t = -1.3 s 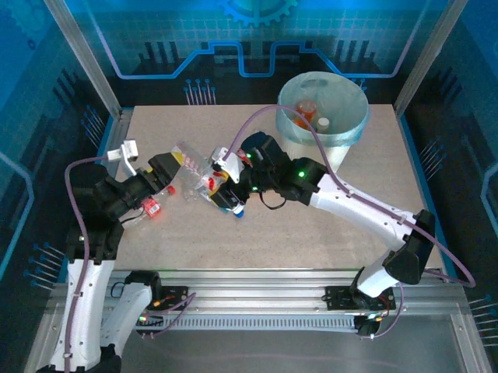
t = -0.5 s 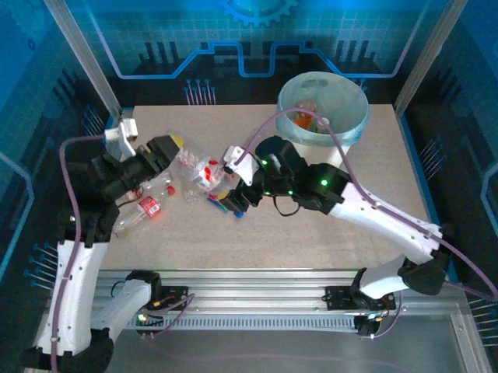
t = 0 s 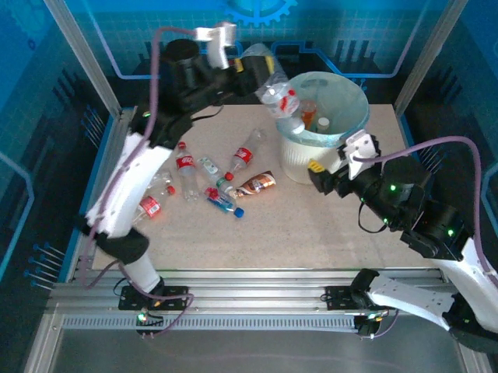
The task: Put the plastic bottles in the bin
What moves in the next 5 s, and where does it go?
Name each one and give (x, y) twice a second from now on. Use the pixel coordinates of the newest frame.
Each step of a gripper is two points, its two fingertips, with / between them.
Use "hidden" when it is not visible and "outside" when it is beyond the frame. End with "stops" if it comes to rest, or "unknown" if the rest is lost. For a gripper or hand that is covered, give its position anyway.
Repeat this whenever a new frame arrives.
small bottle with blue cap: (223, 201) (223, 201) (223, 201) (223, 201) (223, 201) (223, 201) (223, 201) (221, 204) (220, 206) (220, 205) (236, 157)
robot's left gripper: (255, 63)/(269, 61) (295, 70)/(312, 74) (296, 75)/(320, 81) (296, 74)/(319, 80) (251, 64)/(280, 68) (145, 145)/(175, 139) (128, 200)/(158, 190) (132, 203)/(161, 193) (132, 203)/(162, 193) (133, 202)/(162, 193) (145, 174)/(173, 166)
robot's right gripper: (312, 160)/(344, 139) (321, 138)/(349, 130) (319, 146)/(345, 140) (317, 147)/(343, 141) (279, 158)/(301, 143) (217, 185)/(232, 167) (202, 200)/(217, 184) (207, 208)/(220, 193) (206, 207)/(217, 194) (208, 208)/(217, 196) (203, 171)/(214, 159)

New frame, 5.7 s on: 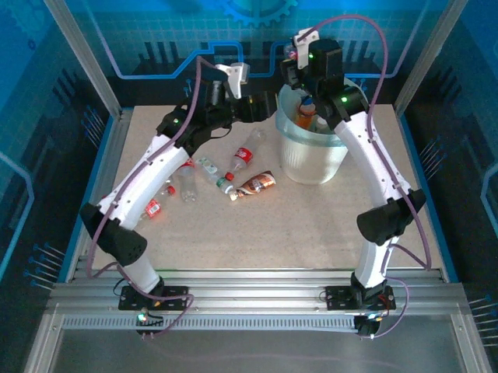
small bottle with blue cap: (298, 76) (306, 107) (309, 114) hidden hidden hidden hidden hidden hidden hidden hidden
brown coffee bottle: (254, 185) (254, 185) (254, 185) (254, 185) (254, 185) (254, 185) (254, 185) (255, 185) (256, 185) (259, 185) (268, 186)
robot's left gripper: (251, 100)/(274, 100) (254, 100)/(277, 99) (254, 99)/(277, 99) (192, 122)/(218, 118) (148, 186)/(173, 177) (160, 197)/(184, 193) (162, 192)/(186, 189) stops
robot's right gripper: (288, 63)/(306, 58) (295, 70)/(319, 65) (295, 69)/(318, 64) (252, 85)/(274, 75) (212, 165)/(227, 151) (238, 197)/(241, 179) (239, 200)/(236, 182) (239, 206)/(236, 189) (239, 205)/(237, 192) (239, 204)/(238, 194) (240, 197)/(239, 190)

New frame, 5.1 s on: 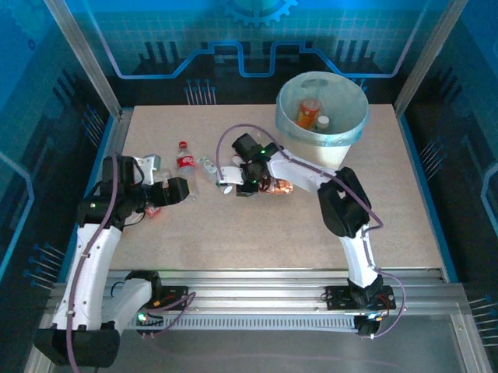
brown coffee bottle: (269, 186) (274, 144) (297, 106) (303, 104) (303, 107) (306, 111) (307, 113) (308, 115) hidden (307, 110) (307, 110)
robot's left gripper: (164, 191)/(186, 187) (198, 140)/(219, 141) (237, 105)/(258, 110) (253, 110)/(273, 115) (252, 110)/(273, 114) (237, 121)/(261, 123) (232, 125)/(256, 127) (185, 135)/(213, 130) (148, 173)/(172, 162) (174, 190)/(197, 182) (181, 191)/(197, 185)
robot's right gripper: (239, 193)/(239, 186) (236, 135)/(239, 127) (268, 59)/(276, 53) (288, 65)/(300, 59) (293, 69)/(308, 63) (296, 82)/(307, 79) (298, 94)/(309, 91) (287, 89)/(309, 83) (233, 127)/(251, 115) (239, 152)/(255, 140) (242, 153)/(258, 141)

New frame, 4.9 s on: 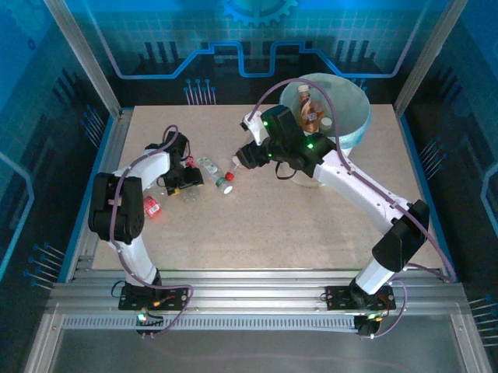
clear cola bottle with red logo label: (186, 171) (185, 162) (196, 122) (226, 138) (242, 143) (259, 135) (285, 125) (310, 114) (315, 114) (320, 114) (326, 119)
robot's left gripper: (180, 191)/(198, 185) (181, 181)/(194, 177) (191, 150)/(205, 152) (218, 161)/(230, 171) (226, 164)/(238, 177) (219, 145)/(244, 169) (218, 145)/(244, 167) (220, 147)/(245, 169) stops
robot's right gripper: (242, 153)/(258, 141) (244, 151)/(260, 139) (243, 141)/(260, 127) (235, 124)/(247, 108) (236, 116)/(240, 112) (269, 74)/(279, 67) (300, 65)/(312, 61) (308, 90)/(318, 89) (306, 86)/(316, 85) (301, 82)/(312, 79) (320, 93)/(330, 90)

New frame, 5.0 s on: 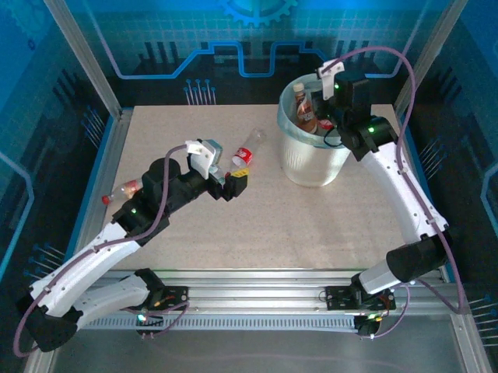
clear cola bottle with red logo label: (326, 119) (329, 129) (328, 129) (321, 129) (317, 131) (315, 132) (315, 132) (315, 132) (315, 132) (315, 132) hidden
clear cola bottle with red barcode label: hidden hidden hidden hidden hidden hidden (143, 211) (143, 211) (152, 213) (164, 206) (182, 178)
clear bottle with orange-red label: (137, 187) (137, 187) (137, 187) (137, 187) (137, 187) (137, 187) (137, 187) (137, 187) (136, 184) (135, 180) (133, 176)
robot's left gripper: (222, 148)/(248, 169) (224, 148)/(249, 169) (224, 149)/(250, 169) (227, 147)/(252, 167) (226, 146)/(251, 166) (145, 150)/(177, 143) (118, 194)/(147, 183) (129, 211)/(157, 213) (138, 214)/(160, 217) (157, 217)/(171, 221) (180, 174)/(193, 183)
robot's right gripper: (319, 93)/(330, 89) (324, 113)/(333, 111) (321, 111)/(334, 109) (321, 98)/(341, 95) (301, 98)/(314, 96) (265, 109)/(281, 101) (231, 142)/(245, 131) (231, 151)/(244, 138) (230, 152)/(242, 140) (232, 153)/(243, 140) (228, 148)/(241, 134)

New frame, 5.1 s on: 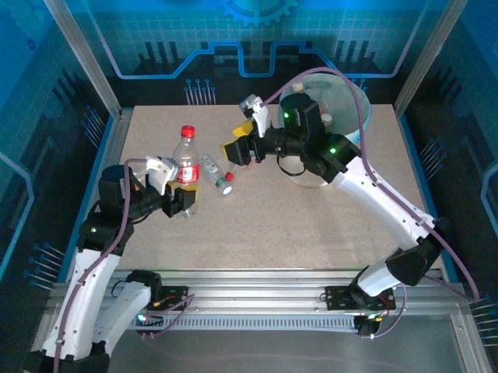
clear cola bottle with red barcode label: (186, 172) (197, 175) (202, 176) (231, 133) hidden (313, 106) (321, 113) (329, 117) (325, 114) stops
robot's left gripper: (186, 176)/(198, 186) (199, 179)/(208, 191) (202, 179)/(212, 194) (180, 151)/(206, 172) (178, 151)/(205, 168) (177, 152)/(204, 168) (174, 152)/(203, 168) (174, 154)/(202, 168) (173, 151)/(201, 165) (159, 146)/(190, 149) (117, 171)/(140, 153)
robot's right gripper: (223, 147)/(234, 134) (204, 151)/(211, 139) (195, 146)/(198, 142) (222, 108)/(229, 101) (287, 52)/(297, 46) (308, 67)/(317, 63) (320, 90)/(329, 87) (321, 91)/(332, 88) (313, 85)/(340, 82) (282, 99)/(306, 91) (234, 140)/(253, 126)

